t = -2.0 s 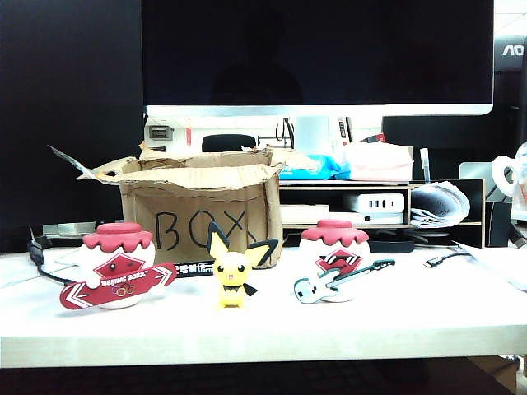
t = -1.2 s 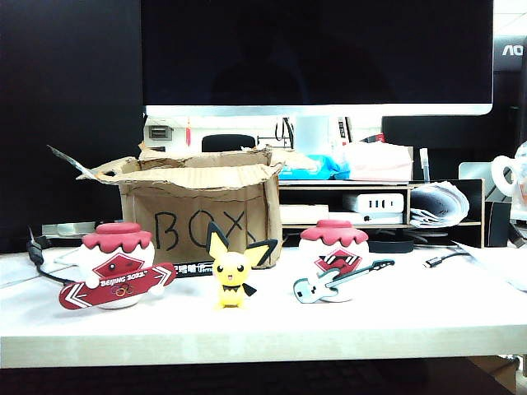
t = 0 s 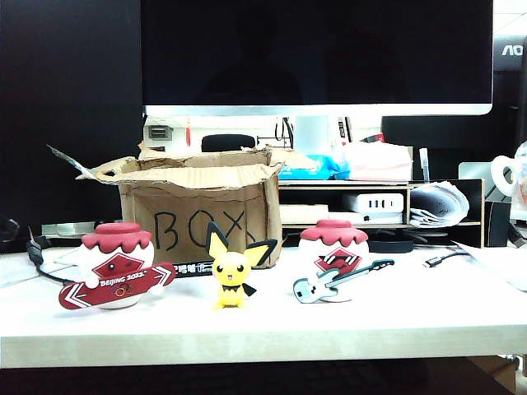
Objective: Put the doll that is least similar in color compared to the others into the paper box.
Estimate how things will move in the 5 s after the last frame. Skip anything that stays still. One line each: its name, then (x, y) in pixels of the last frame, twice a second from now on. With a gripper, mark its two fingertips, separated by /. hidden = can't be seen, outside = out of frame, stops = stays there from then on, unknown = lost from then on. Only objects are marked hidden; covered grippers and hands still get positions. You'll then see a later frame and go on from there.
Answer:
yellow Pichu doll: (236, 270) (236, 270) (236, 270) (236, 270) (236, 270) (236, 270) (234, 270) (233, 262) (226, 149) (211, 81) (196, 133)
robot's right gripper: outside outside (405, 88)/(405, 88) (253, 189)/(270, 194) (211, 241)/(251, 234) (207, 283)/(245, 267) (224, 296)/(239, 288) (225, 291)/(239, 283) (217, 160)/(232, 159) (198, 89)/(213, 89) (180, 152)/(194, 150)

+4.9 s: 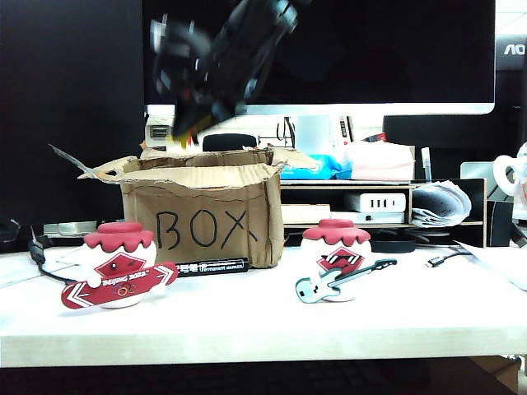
yellow Pichu doll: (189, 123) (218, 162) hidden hidden hidden hidden hidden hidden hidden hidden hidden
robot's left gripper: (16, 224)/(16, 224) (16, 224)/(16, 224) (16, 224)/(16, 224) outside outside stops
robot's right gripper: (176, 136)/(190, 135) (200, 171)/(221, 166) (211, 158)/(220, 156) (259, 40)/(260, 40) outside outside (430, 25)/(431, 26) (467, 24)/(467, 24) outside outside outside

